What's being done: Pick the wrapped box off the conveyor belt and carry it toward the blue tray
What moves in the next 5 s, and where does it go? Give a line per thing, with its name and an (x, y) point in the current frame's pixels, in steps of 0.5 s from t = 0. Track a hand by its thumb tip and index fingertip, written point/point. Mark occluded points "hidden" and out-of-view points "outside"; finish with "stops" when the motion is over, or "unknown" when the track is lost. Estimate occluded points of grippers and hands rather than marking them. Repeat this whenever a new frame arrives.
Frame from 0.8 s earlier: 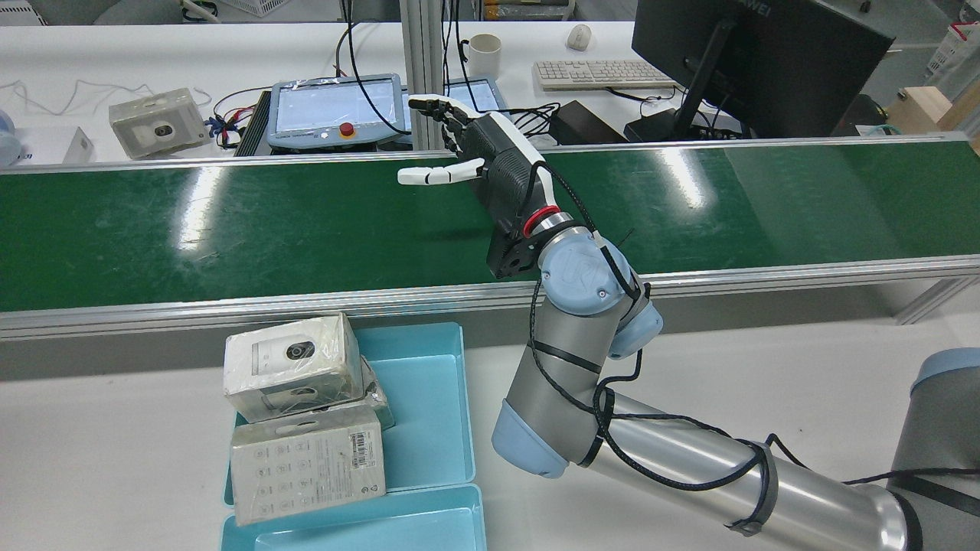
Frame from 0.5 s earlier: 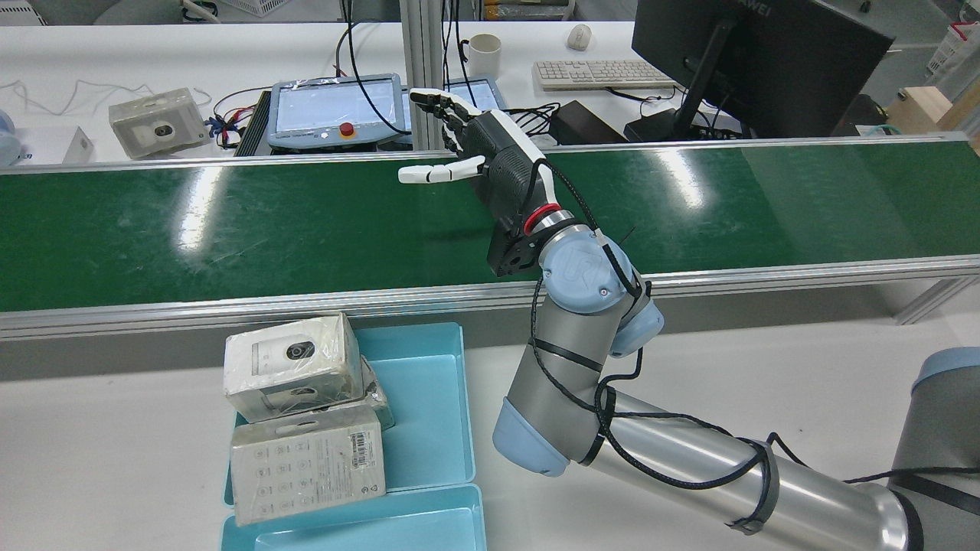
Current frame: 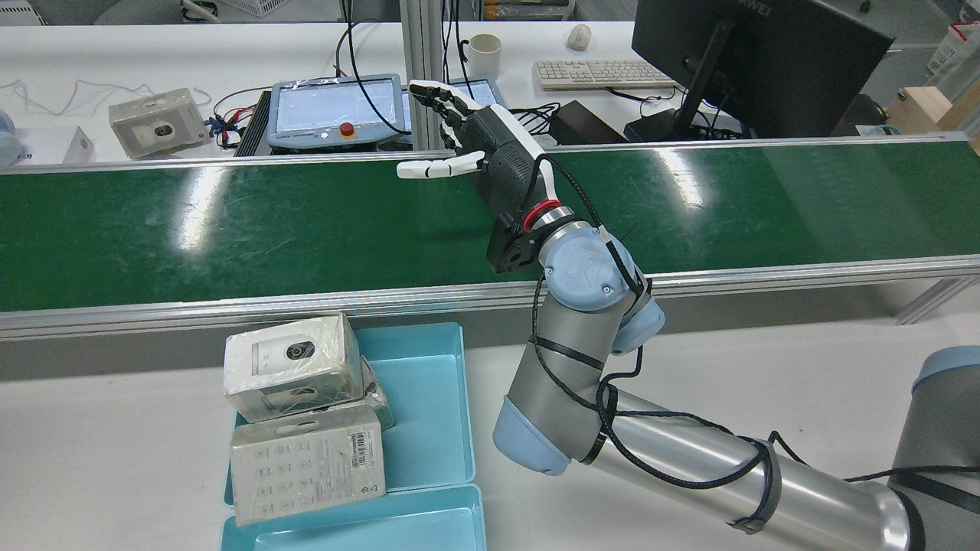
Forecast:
wrapped white box with barcode label: (308, 462) (308, 462) (206, 375) (105, 288) (3, 201) (21, 198) (68, 195) (119, 193) (170, 191) (219, 189) (264, 187)
black and white robot hand: (398, 170)/(409, 87) (409, 155)/(420, 80) (405, 165)/(416, 91) (402, 176)/(413, 103) (398, 187)/(410, 115) (401, 192)/(413, 120) (402, 190)/(415, 118) (404, 191)/(416, 118) (406, 192)/(417, 119) stops

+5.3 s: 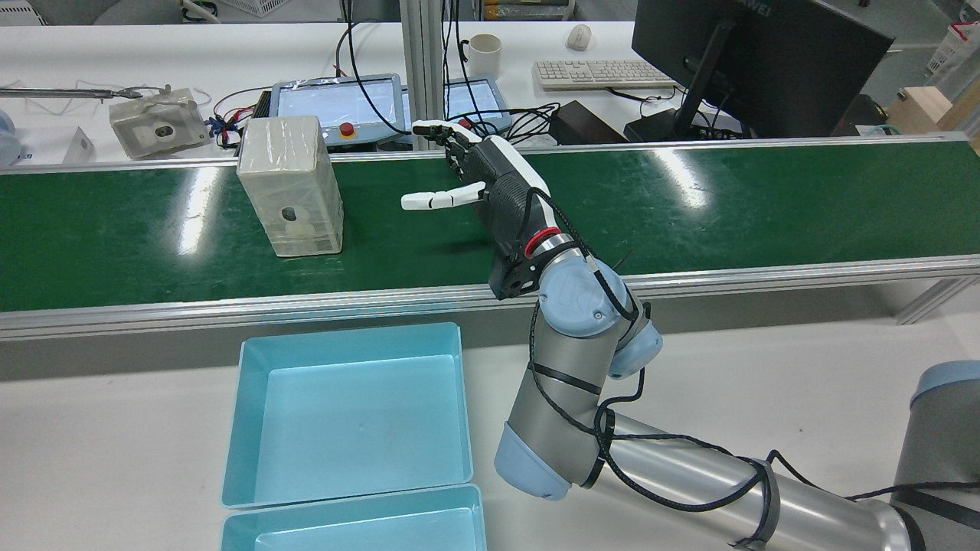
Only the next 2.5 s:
wrapped white box with barcode label: (291, 185) (334, 183) (376, 181) (407, 181) (409, 180) (377, 231)
wrapped white box with grey round picture: (158, 124) (153, 125) (149, 125) (59, 66) hidden hidden
black and white robot hand: (403, 202)/(413, 127) (397, 205)/(413, 130) (391, 208)/(413, 132) (395, 207)/(423, 137) (401, 215)/(420, 126) (383, 280)/(379, 161)

